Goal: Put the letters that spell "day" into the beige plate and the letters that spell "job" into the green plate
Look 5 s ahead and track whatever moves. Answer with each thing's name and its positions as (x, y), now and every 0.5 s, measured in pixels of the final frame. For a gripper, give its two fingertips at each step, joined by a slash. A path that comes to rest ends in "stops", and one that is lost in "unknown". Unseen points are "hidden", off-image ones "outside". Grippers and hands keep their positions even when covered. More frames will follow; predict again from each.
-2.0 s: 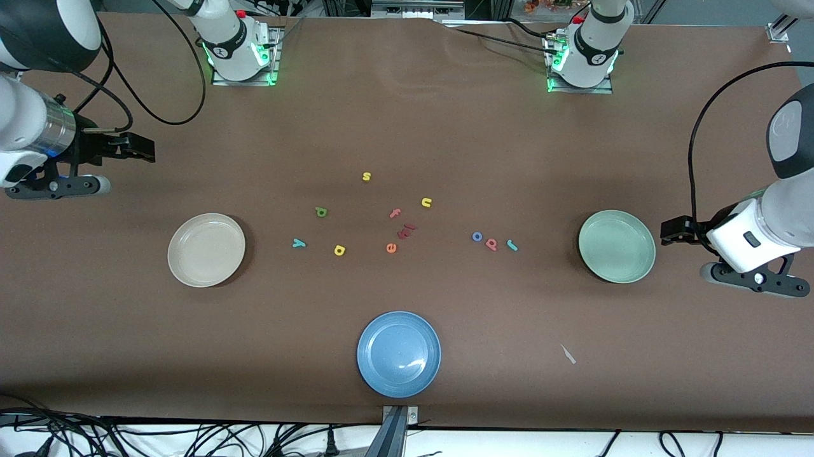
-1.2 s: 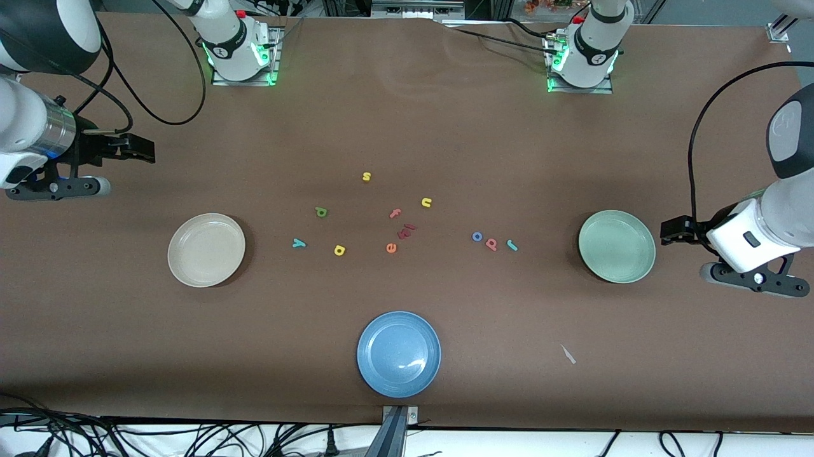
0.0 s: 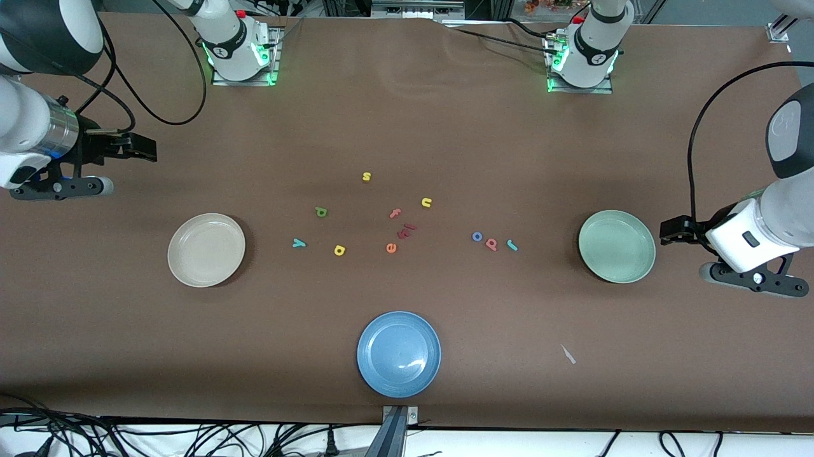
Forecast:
robot's right gripper: (105, 161)/(153, 157) (105, 161)/(153, 157) (106, 160)/(154, 157) (106, 160)/(154, 157) (106, 160)/(154, 157) (106, 160)/(154, 157) (106, 160)/(154, 157) (107, 159)/(155, 157) (110, 159)/(158, 157) (124, 161)/(171, 157) (133, 163)/(180, 159)

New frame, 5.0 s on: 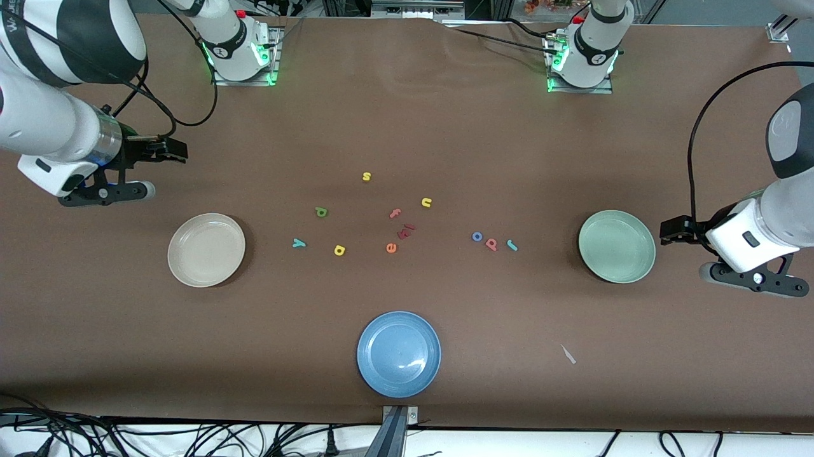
robot's left gripper: (664, 240)/(714, 250) (664, 240)/(714, 250) (663, 240)/(713, 249) (655, 234)/(705, 237) (616, 234)/(659, 234) (559, 254)/(594, 237) (522, 263)/(546, 240) (504, 260)/(523, 240) (501, 251)/(515, 236) (507, 245)/(510, 243) (527, 247)/(529, 245)
robot's right gripper: (135, 164)/(182, 159) (156, 171)/(201, 168) (197, 183)/(240, 182) (240, 193)/(280, 193) (263, 206)/(301, 206) (281, 213)/(316, 212) (297, 217)/(330, 215) (300, 214)/(331, 211) (304, 213)/(333, 211) (310, 213)/(331, 211) (315, 213)/(327, 212)

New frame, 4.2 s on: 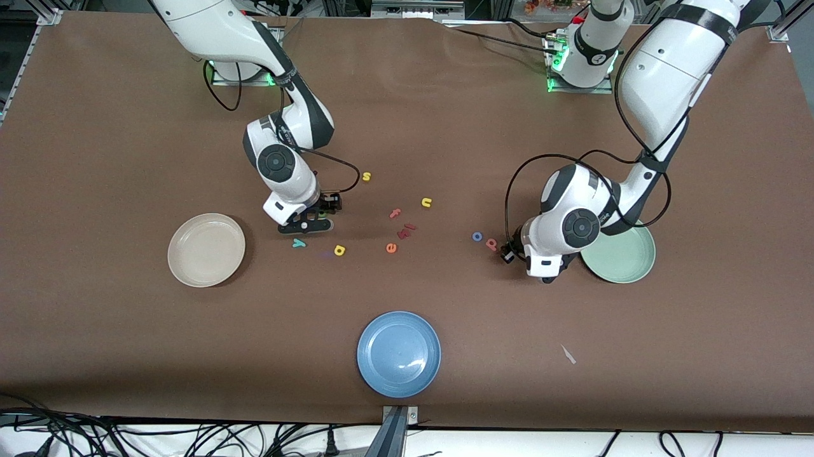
green letter d: (322, 212) hidden hidden hidden hidden hidden (219, 253) hidden hidden (219, 253) (219, 253)
robot's left gripper: (502, 248)/(512, 238) (508, 246)/(510, 244) (555, 239)/(557, 237) (620, 232)/(623, 231) (617, 235)/(629, 230) (565, 245)/(595, 228) (523, 246)/(552, 227) (497, 246)/(525, 227) (485, 249)/(511, 230) (486, 252)/(503, 235) (483, 253)/(497, 238)
robot's right gripper: (306, 213)/(332, 211) (312, 213)/(329, 212) (315, 213)/(327, 212) (314, 212)/(325, 211) (276, 223)/(288, 224) (213, 241)/(225, 240) (205, 251)/(224, 249) (223, 251)/(257, 251) (258, 244)/(291, 246) (278, 244)/(310, 248) (281, 244)/(311, 247)

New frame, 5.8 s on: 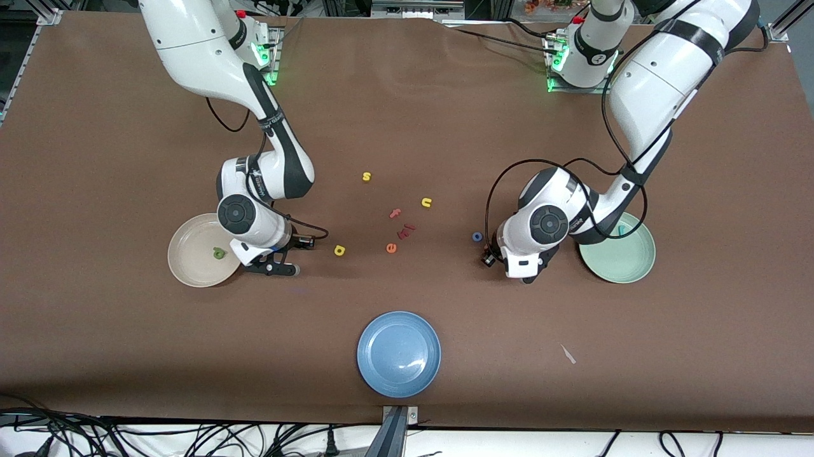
robot's left gripper: (487, 251)/(492, 244) (548, 254)/(554, 248) (600, 239)/(608, 234) (602, 239)/(618, 231) (536, 242)/(566, 225) (476, 247)/(502, 227) (466, 244)/(484, 230) (466, 242)/(481, 230) (467, 241)/(477, 232) (471, 243)/(478, 237) (522, 252)/(530, 246)
robot's right gripper: (289, 245)/(306, 247) (292, 246)/(305, 247) (292, 248)/(304, 249) (253, 258)/(266, 260) (212, 253)/(225, 253) (206, 252)/(232, 252) (252, 247)/(286, 248) (286, 250)/(320, 253) (312, 250)/(345, 256) (323, 249)/(352, 254) (329, 250)/(350, 254)

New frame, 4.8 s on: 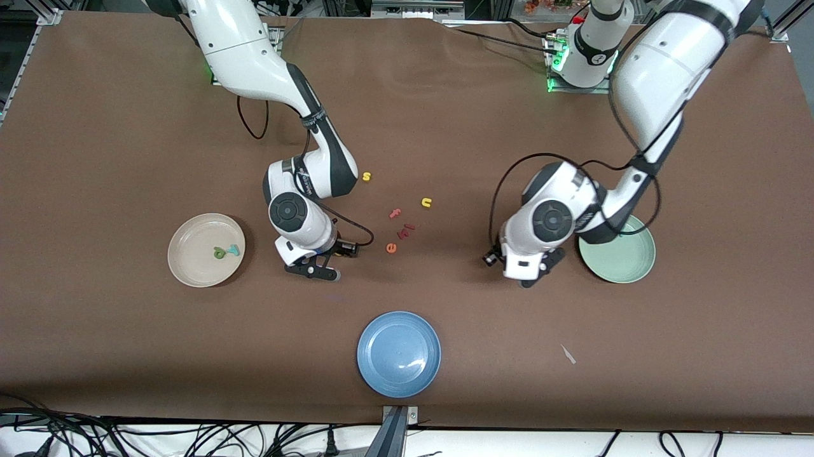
robot's left gripper: (494, 252)/(501, 246) (571, 249)/(579, 244) (614, 250)/(623, 246) (614, 258)/(628, 252) (629, 266)/(667, 256) (661, 247)/(707, 244) (668, 240)/(717, 245) (664, 237)/(714, 244) (663, 239)/(713, 242) (653, 240)/(704, 243) (649, 241)/(699, 244)
robot's right gripper: (327, 250)/(350, 254) (333, 249)/(350, 253) (339, 251)/(347, 252) (305, 257)/(315, 258) (248, 253)/(258, 253) (224, 251)/(233, 249) (213, 251)/(240, 245) (217, 244)/(253, 240) (223, 235)/(260, 232) (207, 223)/(247, 218) (158, 196)/(203, 188)

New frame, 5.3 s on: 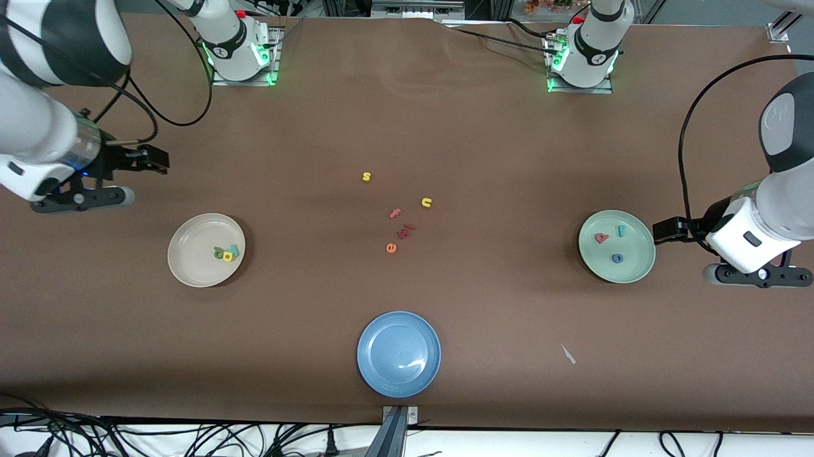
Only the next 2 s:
robot's right gripper: (114, 176)/(163, 171) (75, 164)/(126, 162) (75, 158)/(126, 156) (85, 159)/(135, 156) (86, 160)/(135, 157)

